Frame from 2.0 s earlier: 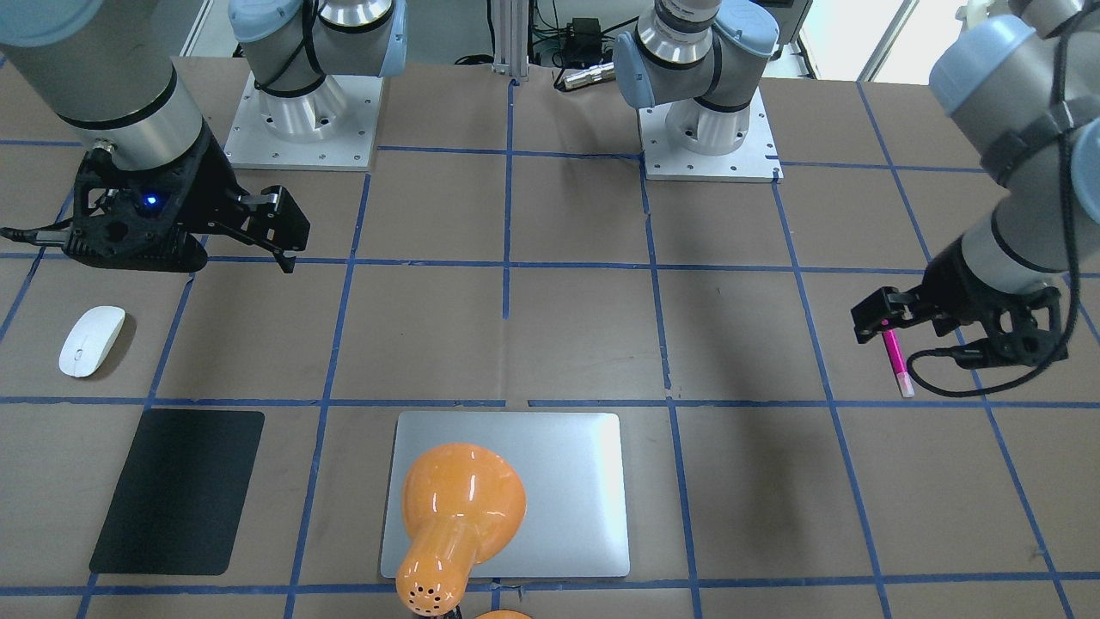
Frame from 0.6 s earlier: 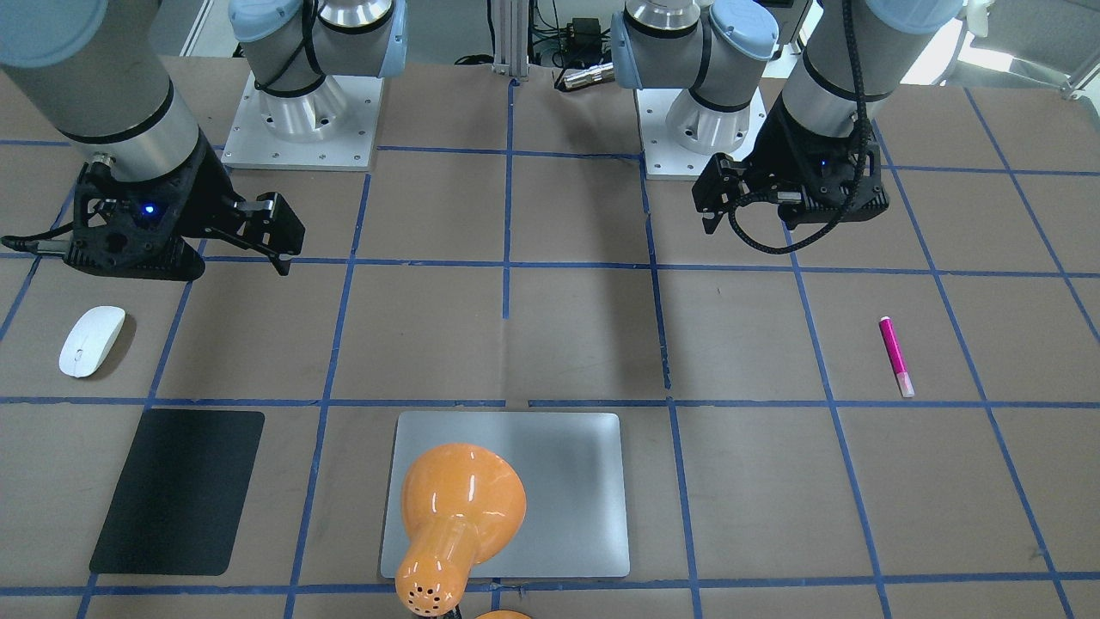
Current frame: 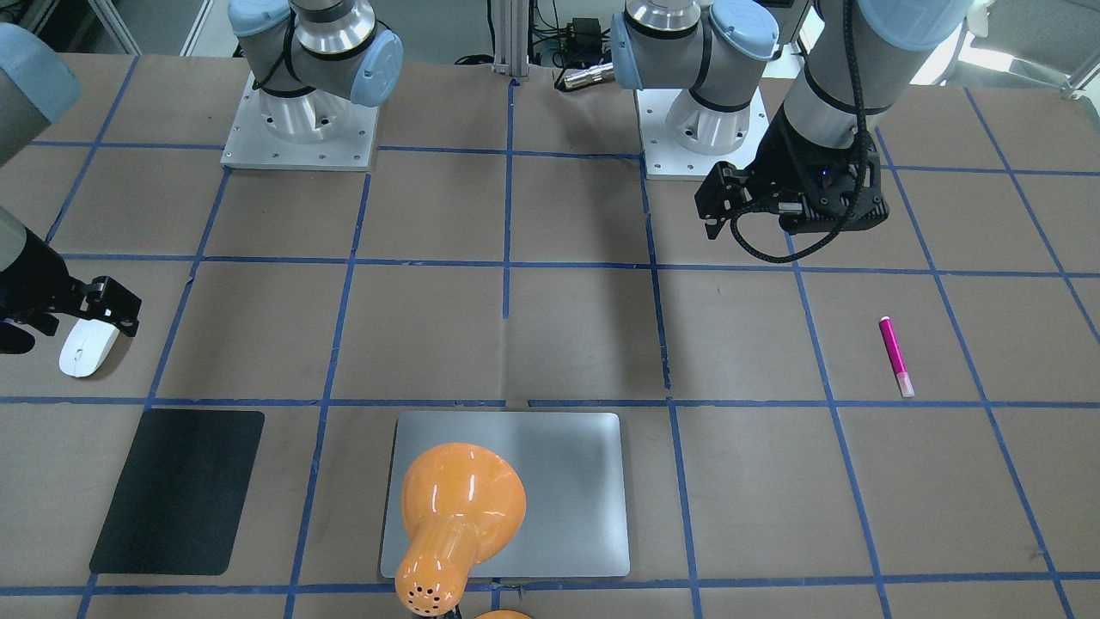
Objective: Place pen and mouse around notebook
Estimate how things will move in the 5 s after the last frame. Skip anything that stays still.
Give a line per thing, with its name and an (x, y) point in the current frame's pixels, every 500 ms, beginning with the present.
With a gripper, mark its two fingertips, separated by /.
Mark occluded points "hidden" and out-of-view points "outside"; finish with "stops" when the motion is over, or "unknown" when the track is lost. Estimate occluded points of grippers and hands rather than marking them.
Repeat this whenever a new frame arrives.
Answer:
white computer mouse: (91, 340) (91, 340) (91, 340) (88, 343) (64, 361) (40, 379) (89, 430) (151, 486) (165, 493) (171, 492) (177, 492)
pink pen: (896, 356) (896, 356) (896, 356) (896, 356) (896, 356) (896, 356) (898, 356) (900, 356) (890, 359) (877, 362) (864, 365)
robot's left gripper: (785, 231)/(713, 235) (837, 257)/(771, 268) (906, 309)/(843, 318) (935, 334)/(876, 336) (945, 348)/(889, 347) (934, 357)/(884, 355) (913, 360)/(886, 359) (909, 362)/(889, 360) (914, 359)/(905, 358) (930, 363)/(920, 365) (868, 368)/(859, 372)
robot's right gripper: (133, 329)/(59, 328) (119, 342)/(54, 342) (120, 339)/(57, 341) (118, 333)/(56, 334) (104, 339)/(61, 339) (74, 365)/(25, 366) (123, 451)/(69, 453) (188, 485)/(139, 488) (209, 476)/(136, 477) (212, 401)/(125, 406) (294, 248)/(196, 256)

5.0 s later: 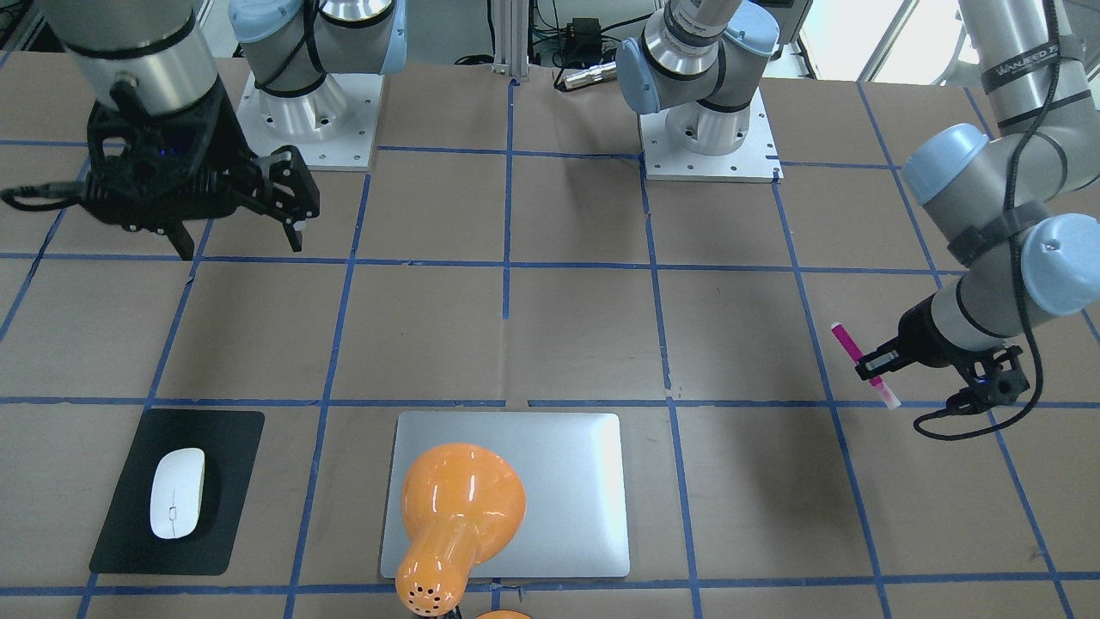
pink pen: (864, 365) (755, 366) (655, 363) (593, 356) (531, 349) (513, 343) stops
robot's left gripper: (868, 368)/(859, 372) (767, 369)/(760, 375) (664, 364)/(659, 372) (587, 364)/(583, 374) (540, 348)/(537, 357) (522, 340)/(520, 350) (516, 333)/(514, 342) (515, 334)/(513, 344) (521, 325)/(513, 355) (579, 326)/(547, 372) (664, 345)/(606, 372)
robot's right gripper: (294, 248)/(196, 256) (315, 247)/(221, 256) (293, 258)/(200, 264) stops

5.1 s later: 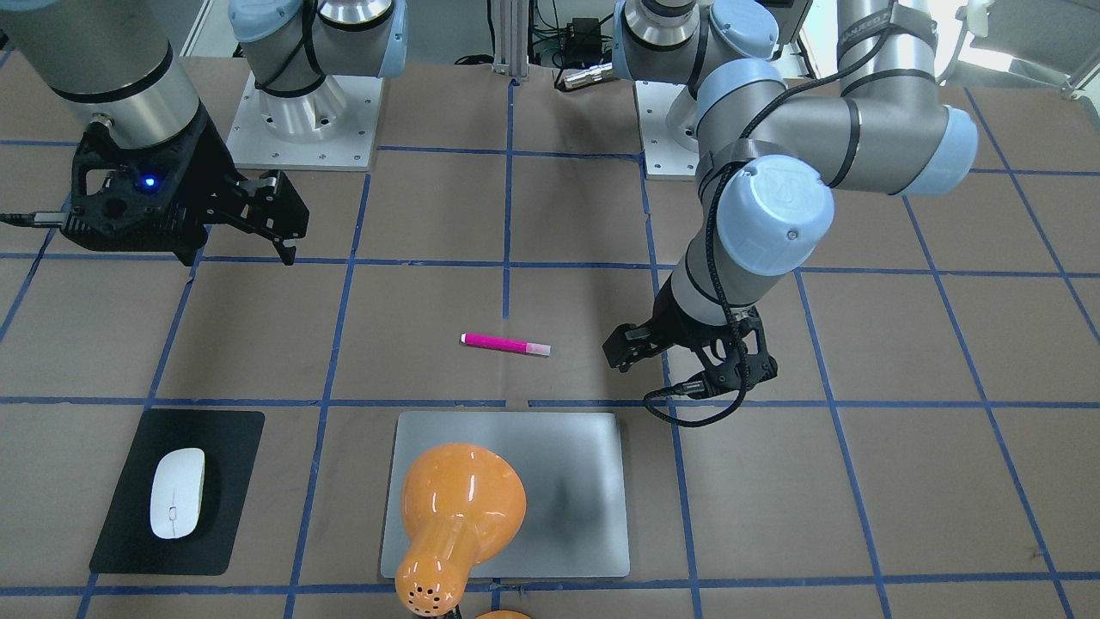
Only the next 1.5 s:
robot's left gripper: (687, 345)/(624, 365) (759, 319)/(688, 324) (797, 272)/(723, 273) (798, 253)/(724, 254)

